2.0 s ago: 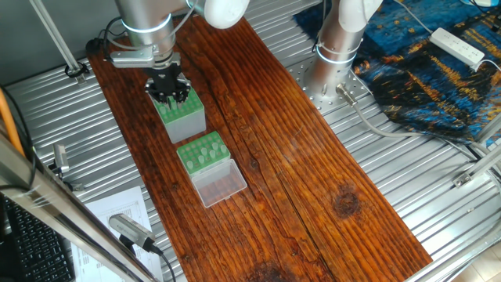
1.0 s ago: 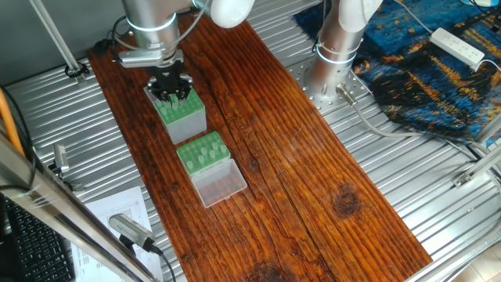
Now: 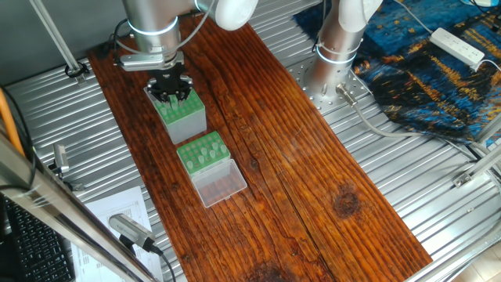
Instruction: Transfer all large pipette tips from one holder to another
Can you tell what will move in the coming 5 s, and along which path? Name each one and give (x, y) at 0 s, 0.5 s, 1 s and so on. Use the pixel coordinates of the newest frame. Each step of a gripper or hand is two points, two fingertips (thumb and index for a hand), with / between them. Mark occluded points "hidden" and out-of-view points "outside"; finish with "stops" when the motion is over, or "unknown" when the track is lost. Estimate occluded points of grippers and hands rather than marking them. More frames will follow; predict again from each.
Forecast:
large clear pipette tip: (177, 114) (176, 114) (175, 112) (173, 109) (171, 106) (169, 103) (168, 96) (174, 118) stops
gripper: (178, 106)/(171, 106) (176, 106)/(173, 106) (173, 103)/(170, 104) (171, 103)/(169, 103) (170, 100)/(167, 100) (168, 97)/(165, 97) (165, 88)/(163, 89) (163, 78)/(162, 79) (162, 80)/(162, 80) (163, 90)/(158, 90) (167, 101)/(160, 99)

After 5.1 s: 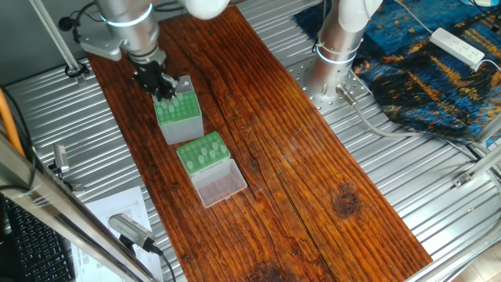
gripper: (167, 103)/(161, 101) (173, 111)/(168, 108) stops

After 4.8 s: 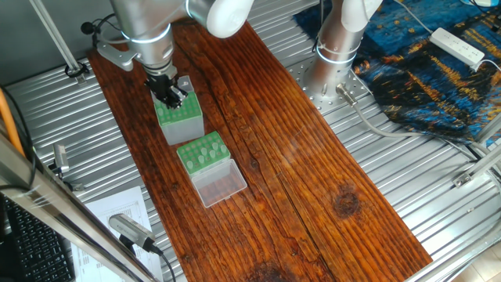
large clear pipette tip: (174, 118) (174, 115) (173, 113) (174, 109) (176, 103) (178, 100) (184, 104) (191, 108) (192, 114) (191, 117) (187, 125)
gripper: (173, 110)/(170, 109) (172, 105)/(170, 104) (170, 102)/(167, 101) (171, 99)/(169, 97) (175, 93)/(172, 92) (178, 87)/(174, 86) (189, 84)/(185, 82) (190, 99)/(187, 98) (191, 107)/(188, 105) (192, 106)/(189, 105) (184, 114)/(181, 112)

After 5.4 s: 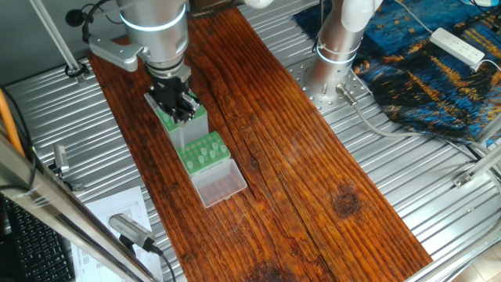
large clear pipette tip: (182, 136) (185, 139) (187, 143) (189, 145) (191, 147) (193, 149) (191, 149) (191, 154) (194, 166) stops
gripper: (181, 123)/(178, 122) (183, 127)/(179, 125) (185, 129)/(181, 127) (187, 130)/(183, 129) (188, 130)/(185, 129) (190, 135)/(187, 134) (187, 136)/(184, 135) stops

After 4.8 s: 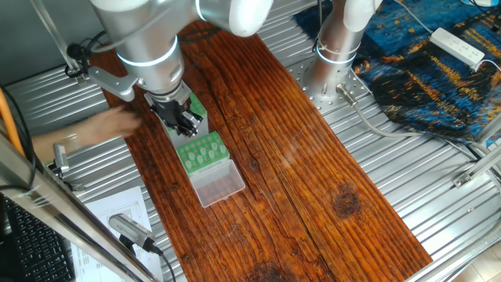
tall translucent tip box with green rack: (179, 115) (179, 115) (168, 98) (165, 91) stops
human hand with wristwatch: (139, 127)/(143, 115) (158, 125)/(160, 106) (150, 103)/(154, 84) (147, 97)/(150, 78) (149, 99)/(149, 79) outside outside outside outside outside outside
gripper: (187, 136)/(181, 133) (188, 135)/(182, 132) (189, 134)/(183, 130) (190, 131)/(183, 127) (189, 128)/(182, 125) (182, 105)/(179, 105) (175, 103)/(173, 102) (171, 108)/(166, 105) (171, 108)/(166, 104) (169, 106)/(164, 103) (160, 99)/(156, 96)

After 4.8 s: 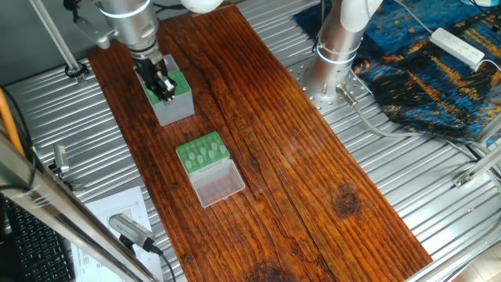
gripper: (165, 102)/(160, 99) (158, 97)/(153, 93) (147, 93)/(142, 90) (148, 92)/(142, 90) (149, 92)/(144, 90) (152, 92)/(146, 91) stops

